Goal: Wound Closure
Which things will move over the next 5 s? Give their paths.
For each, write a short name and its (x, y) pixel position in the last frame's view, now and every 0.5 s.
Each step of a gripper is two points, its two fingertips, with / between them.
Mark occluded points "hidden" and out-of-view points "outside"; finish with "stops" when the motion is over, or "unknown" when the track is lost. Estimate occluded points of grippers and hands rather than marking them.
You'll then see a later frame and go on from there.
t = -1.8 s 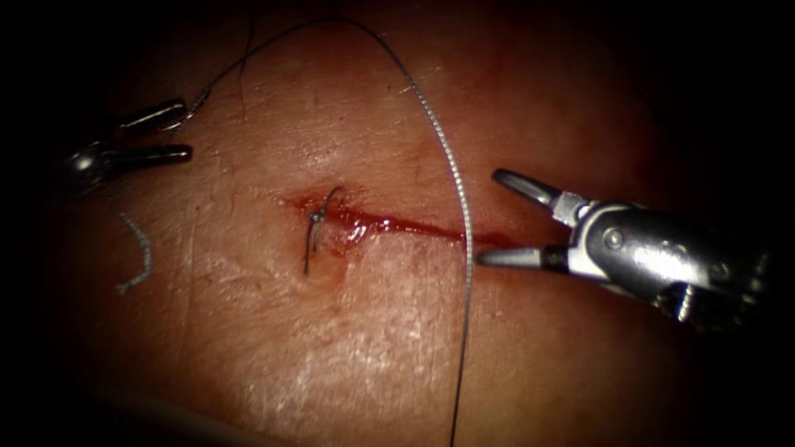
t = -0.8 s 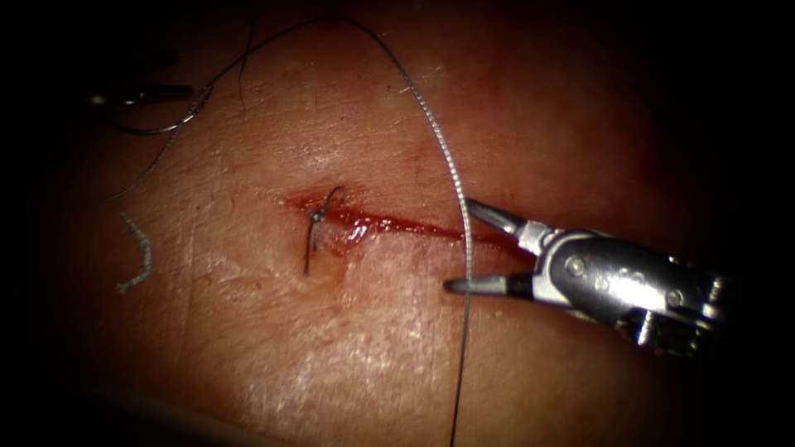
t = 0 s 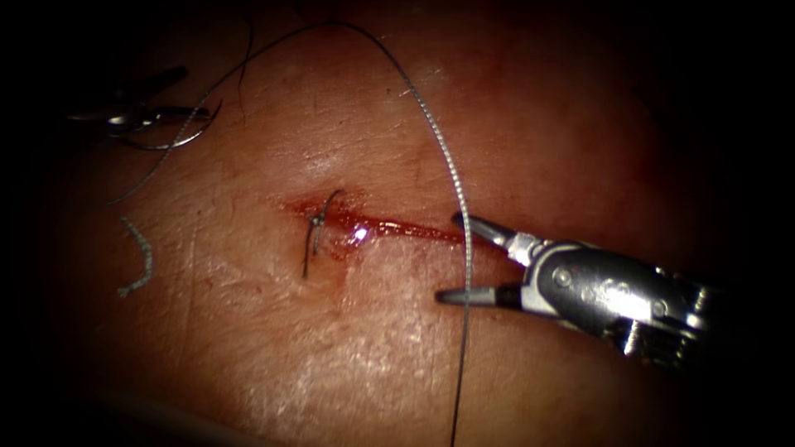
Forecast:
curved suture needle: (174, 134) (179, 148) (181, 150) (179, 148) (216, 127) (280, 94) (354, 195) (354, 306) (363, 332) (371, 323) (375, 320)
gray suture thread: (397, 93) (395, 93) (395, 96) (398, 98) (405, 97) (416, 93) (419, 97) (411, 104) stops
left gripper: (188, 72)/(210, 113) (181, 87)/(210, 137) (199, 115)/(224, 161) (204, 134)/(215, 158) (257, 129)/(261, 146) (342, 107)/(344, 128) (418, 231)/(418, 253) (405, 368)/(400, 389) (400, 404)/(392, 425) (406, 398)/(397, 419) (411, 398)/(402, 419)
right gripper: (453, 217)/(436, 297) (446, 223)/(429, 302) (443, 227)/(426, 303) (445, 228)/(428, 305) (470, 220)/(453, 296) (509, 205)/(493, 281) (526, 206)/(511, 287) (479, 233)/(468, 329) (424, 223)/(424, 292) (378, 226)/(381, 287) (352, 240)/(358, 288)

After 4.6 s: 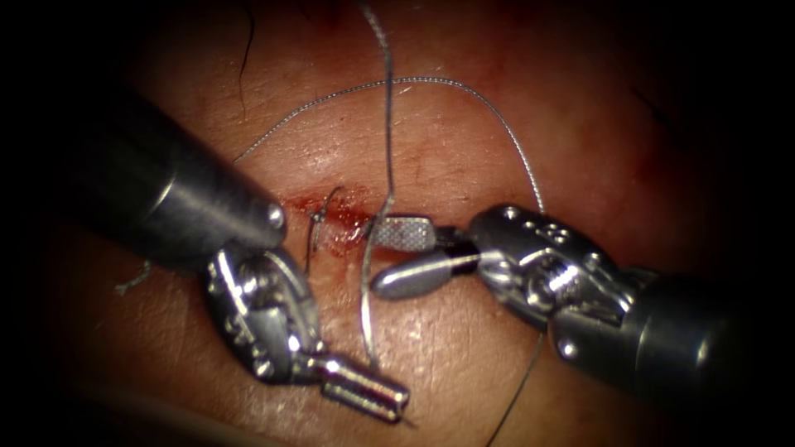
curved suture needle: (373, 320) (375, 320) (384, 315) (401, 304) (427, 221) (413, 180) (390, 154) (382, 147) (377, 158) (375, 177) (378, 235)
gray suture thread: (410, 106) (410, 106) (408, 106) (404, 106) (374, 106) (346, 122) (320, 143) (312, 156) (310, 162) (307, 177) (304, 222)
left gripper: (407, 396)/(399, 417) (411, 398)/(403, 420) (400, 372)/(384, 423) (366, 303)/(330, 429) (347, 277)/(340, 406) (348, 277)/(357, 372) (354, 279)/(371, 337) (358, 285)/(372, 338) (357, 286)/(371, 337) (355, 288)/(368, 336) (352, 287)/(363, 329)
right gripper: (369, 228)/(373, 288) (348, 242)/(354, 288) (342, 248)/(348, 280) (357, 242)/(361, 260) (403, 153)/(402, 173) (392, 111)/(389, 134) (364, 86)/(361, 110) (349, 97)/(347, 118) (342, 111)/(340, 131) (340, 133)/(338, 152) (348, 201)/(348, 218)

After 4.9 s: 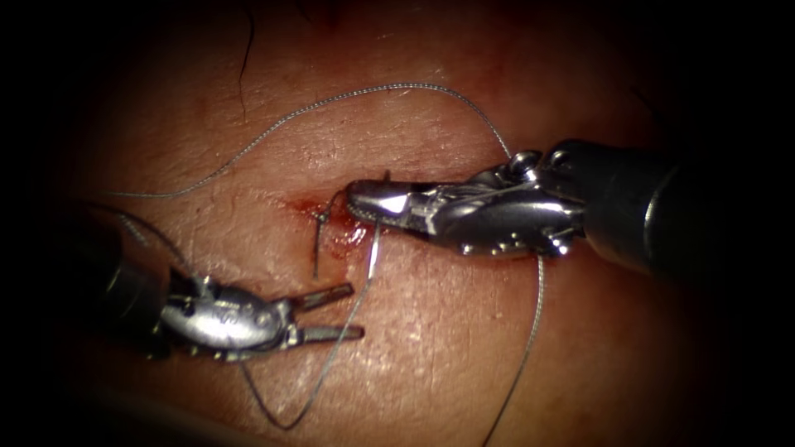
curved suture needle: (378, 226) (380, 273) (369, 276) (374, 282) (376, 276) (381, 269) (384, 265) (387, 245) (398, 206) (391, 181) (378, 187)
gray suture thread: (304, 217) (304, 242) (304, 246) (306, 246) (308, 246) (311, 242) (311, 238) (311, 219) (314, 172) (320, 145) (317, 159)
left gripper: (353, 289)/(364, 332) (350, 279)/(360, 318) (347, 283)/(360, 320) (347, 282)/(359, 317) (352, 282)/(360, 317) (360, 272)/(371, 307) (365, 271)/(376, 305) stops
right gripper: (348, 187)/(348, 205) (349, 255)/(349, 271) (335, 263)/(337, 279) (343, 267)/(344, 284) (348, 252)/(348, 272) (355, 246)/(355, 267) (358, 239)/(357, 261) (359, 215)/(359, 240) (370, 156)/(369, 184) (371, 108)/(369, 129) (339, 120)/(338, 144)

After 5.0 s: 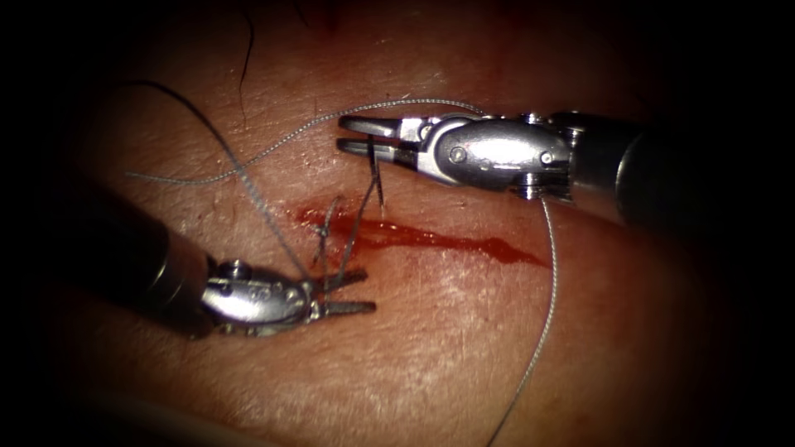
curved suture needle: (378, 187) (379, 187) (384, 192) (380, 237) (381, 257) (381, 245) (381, 240) (381, 224) (381, 208) (384, 236) (370, 290)
gray suture thread: (317, 159) (323, 135) (328, 119) (332, 117) (338, 122) (343, 114) (340, 112) (347, 111) (353, 109) (352, 103) (290, 147)
left gripper: (366, 274)/(376, 307) (366, 274)/(375, 307) (363, 274)/(373, 308) (356, 273)/(365, 305) (354, 278)/(361, 310) (363, 264)/(368, 302) (366, 245)/(379, 302) (383, 247)/(391, 287) (399, 250)/(404, 272) (389, 284)/(393, 303) (377, 359)/(379, 381)
right gripper: (339, 120)/(338, 144) (345, 108)/(339, 130) (364, 122)/(355, 140) (359, 176)/(350, 191) (360, 200)/(352, 214) (419, 158)/(400, 197) (457, 164)/(441, 205) (455, 177)/(440, 220) (453, 191)/(439, 235) (463, 199)/(453, 250) (448, 233)/(442, 283)

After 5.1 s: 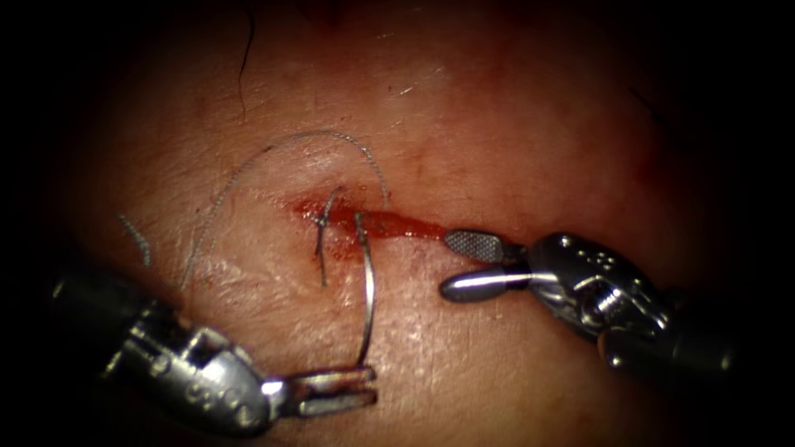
curved suture needle: (368, 300) (382, 280) (397, 259) (406, 262) (409, 264) (407, 260) (404, 254) (403, 246) (403, 234) (398, 215) (383, 185)
gray suture thread: (278, 155) (288, 151) (297, 147) (299, 147) (299, 147) (298, 147) (296, 147) (296, 146) (297, 146) (296, 150) (292, 161)
left gripper: (375, 374)/(376, 396) (395, 351)/(397, 372) (416, 327)/(417, 348) (424, 330)/(426, 351) (429, 333)/(430, 354) (404, 308)/(409, 342) (373, 276)/(382, 327) (366, 247)/(378, 295) (371, 224)/(384, 257) (365, 222)/(368, 236) (370, 225)/(374, 236)
right gripper: (445, 240)/(440, 289) (435, 234)/(430, 280) (424, 228)/(419, 271) (405, 222)/(399, 260) (386, 228)/(381, 265) (378, 214)/(374, 245) (372, 195)/(369, 219) (368, 180)/(367, 201) (365, 167)/(366, 189) (360, 150)/(360, 173) (339, 128)/(339, 152)

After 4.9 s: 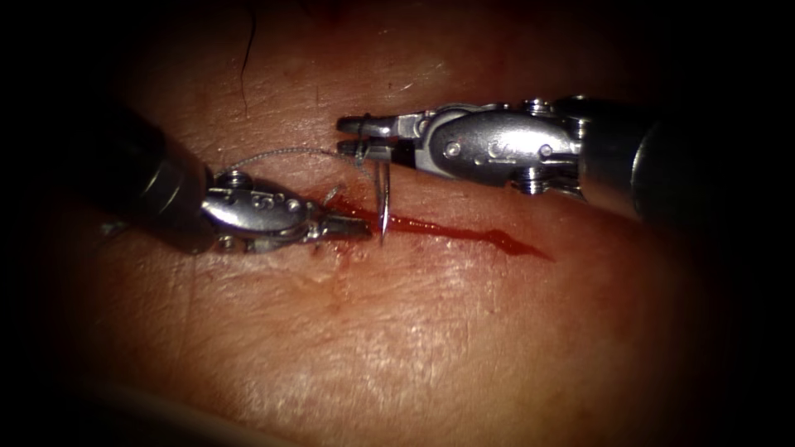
curved suture needle: (383, 183) (386, 197) (385, 194) (383, 191) (409, 199) (451, 237) (440, 245) (421, 230) (392, 222) (356, 220) (340, 226)
gray suture thread: (291, 159) (296, 168) (295, 174) (295, 180) (307, 178) (320, 180) (307, 180) (298, 181) (289, 183) (281, 185) (275, 185)
left gripper: (368, 223)/(371, 233) (380, 232)/(383, 245) (376, 248)/(378, 262) (372, 264)/(374, 280) (355, 257)/(358, 273) (376, 228)/(374, 239) (361, 223)/(356, 234) (363, 236)/(355, 244) (362, 246)/(352, 253) (358, 253)/(348, 261) (356, 263)/(346, 270)
right gripper: (338, 124)/(338, 148) (343, 145)/(343, 169) (339, 151)/(339, 173) (335, 157)/(336, 177) (363, 162)/(364, 184) (417, 196)/(418, 218) (405, 201)/(407, 223) (389, 175)/(388, 199) (361, 166)/(360, 188) (325, 168)/(325, 187) (307, 176)/(308, 193)

